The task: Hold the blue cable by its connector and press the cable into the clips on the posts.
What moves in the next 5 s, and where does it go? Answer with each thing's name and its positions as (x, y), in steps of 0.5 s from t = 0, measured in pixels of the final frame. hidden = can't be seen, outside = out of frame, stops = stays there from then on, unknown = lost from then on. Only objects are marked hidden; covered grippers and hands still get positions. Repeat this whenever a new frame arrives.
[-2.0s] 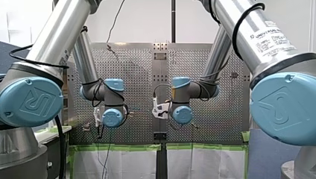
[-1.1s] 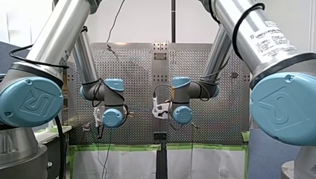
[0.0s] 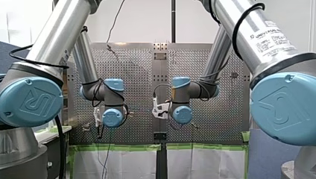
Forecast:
robot's right gripper: (168, 106) (168, 106) (168, 106) (168, 106) (168, 106) (168, 106) (168, 106) (168, 106) (168, 106) (168, 106) (165, 113)

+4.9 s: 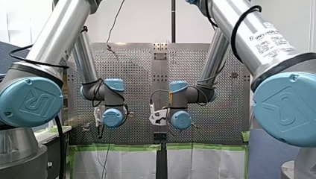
blue cable: (111, 132) (111, 132) (111, 132) (111, 134) (111, 127) (111, 118) (106, 112) (100, 106) (95, 103) (91, 99) (85, 93)
robot's left gripper: (124, 109) (124, 109) (124, 109) (125, 110) (124, 100) (123, 85) (120, 73) (112, 74) (108, 71) (105, 63) (99, 52)
robot's right gripper: (165, 113) (165, 113) (165, 113) (163, 116) (167, 103) (165, 82) (160, 64) (155, 65) (153, 61) (150, 56) (147, 52)

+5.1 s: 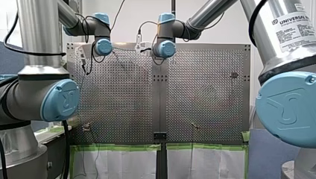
robot's right gripper: (147, 51) (145, 48) (145, 49) (145, 49) (146, 49) (149, 51) (151, 51) (154, 53) (155, 51) (155, 52) (157, 54)

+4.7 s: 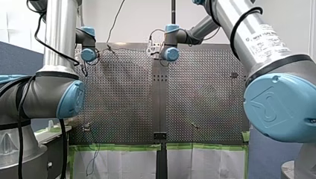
blue cable: (85, 88) (87, 88) (89, 88) (93, 88) stops
robot's left gripper: (96, 53) (97, 55) (98, 58) (99, 56) (103, 50) (100, 49) (102, 51) (103, 45) stops

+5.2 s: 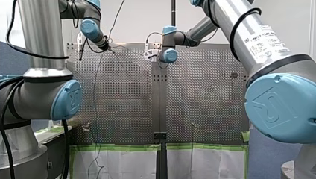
robot's left gripper: (106, 46) (115, 43) (119, 42) (117, 48) (117, 47) (118, 47) (122, 48) (123, 50) (120, 49) (123, 48) (120, 48)

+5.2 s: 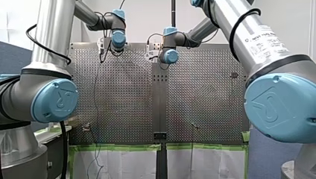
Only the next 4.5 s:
blue cable: (95, 88) (95, 88) (95, 88) (95, 88) (95, 88) (95, 86) (95, 85) (94, 82) (94, 78) (94, 73)
robot's left gripper: (119, 48) (119, 50) (119, 49) (121, 50) (121, 50) (125, 55) (131, 68) (134, 79) (139, 89) (142, 95)
robot's right gripper: (154, 58) (155, 58) (157, 58) (157, 58) (156, 59) (164, 65) (166, 71) (169, 78) (174, 86) (180, 99)

